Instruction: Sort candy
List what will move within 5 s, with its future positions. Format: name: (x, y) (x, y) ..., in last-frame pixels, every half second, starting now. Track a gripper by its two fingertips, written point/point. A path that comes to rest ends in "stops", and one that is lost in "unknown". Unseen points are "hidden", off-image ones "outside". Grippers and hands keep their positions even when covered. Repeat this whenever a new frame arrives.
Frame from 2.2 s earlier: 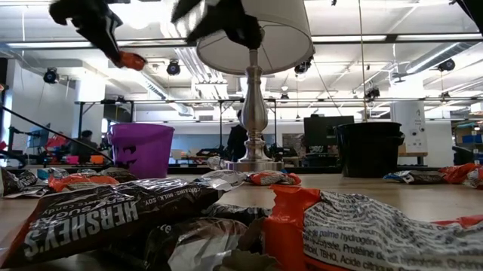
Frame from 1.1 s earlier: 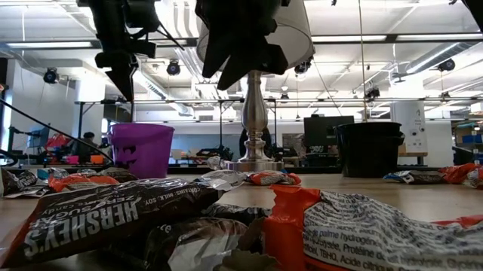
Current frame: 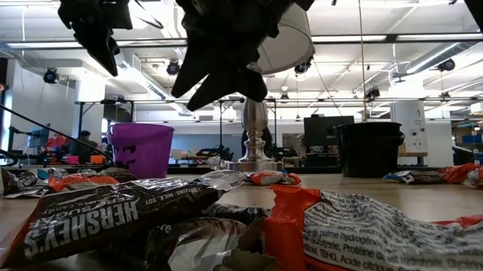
robot's right gripper: (179, 101)/(190, 112) (242, 140)/(249, 144) (280, 147)/(287, 150) (438, 149)/(456, 143) outside outside outside outside outside outside outside

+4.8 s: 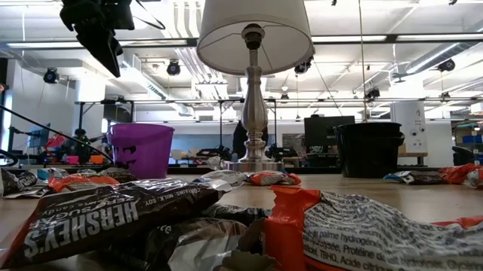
robot's left gripper: (118, 76)/(115, 73) (118, 76)/(115, 72) (118, 76)/(115, 72) (118, 76)/(115, 72) (117, 76)/(115, 73) (114, 74)/(110, 70) (109, 56)/(103, 48) (119, 27)/(107, 7) outside outside outside
robot's right gripper: outside outside outside outside outside outside (463, 29)/(463, 29) (348, 26)/(348, 26) outside outside outside

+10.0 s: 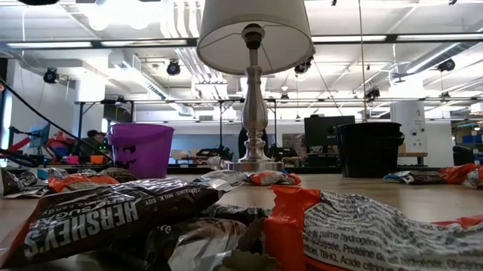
orange wrapped candy: (83, 183) (83, 183) (83, 183) (83, 183) (83, 183) (83, 183) (83, 183) (83, 183) (86, 181) (95, 171) (115, 113)
robot's left gripper: outside outside outside outside (72, 35)/(66, 27) (94, 82)/(94, 76) (104, 101)/(109, 93) (86, 155)/(94, 153) (86, 182)/(94, 185) (95, 175)/(95, 175) (111, 105)/(111, 105)
robot's right gripper: outside outside outside outside (327, 47)/(339, 49) (335, 57)/(345, 58) (337, 58)/(343, 58) (341, 56)/(345, 57) (347, 51)/(350, 53) (349, 47)/(352, 49) (348, 47)/(352, 49)

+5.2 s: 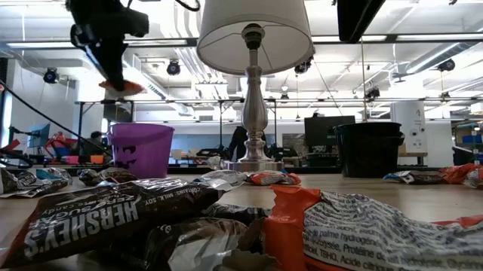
robot's left gripper: (121, 90)/(121, 90) (128, 86)/(128, 86) (140, 92)/(142, 92) (145, 87)/(147, 86) (145, 83)/(145, 82) (146, 80)/(146, 75) (132, 83)/(132, 78) stops
robot's right gripper: (348, 47)/(353, 49) (346, 46)/(355, 49) (346, 46)/(358, 49) (376, 60)/(393, 60) outside outside outside outside outside outside outside

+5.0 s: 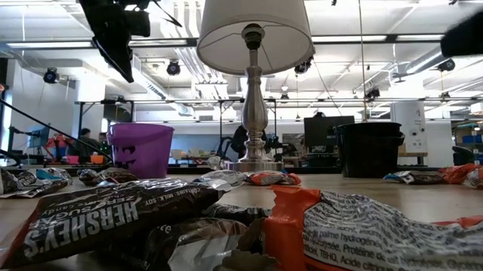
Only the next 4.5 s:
dark brown wrapped candy: hidden hidden hidden hidden hidden (435, 52) (268, 7) hidden hidden hidden
robot's left gripper: (131, 81)/(130, 76) (130, 81)/(128, 75) (130, 81)/(128, 75) (129, 81)/(127, 76) (129, 80)/(126, 75) (123, 75)/(119, 67) (136, 43)/(128, 27) outside outside outside
robot's right gripper: outside outside outside outside outside (418, 70)/(418, 71) (254, 8)/(254, 9) outside outside outside

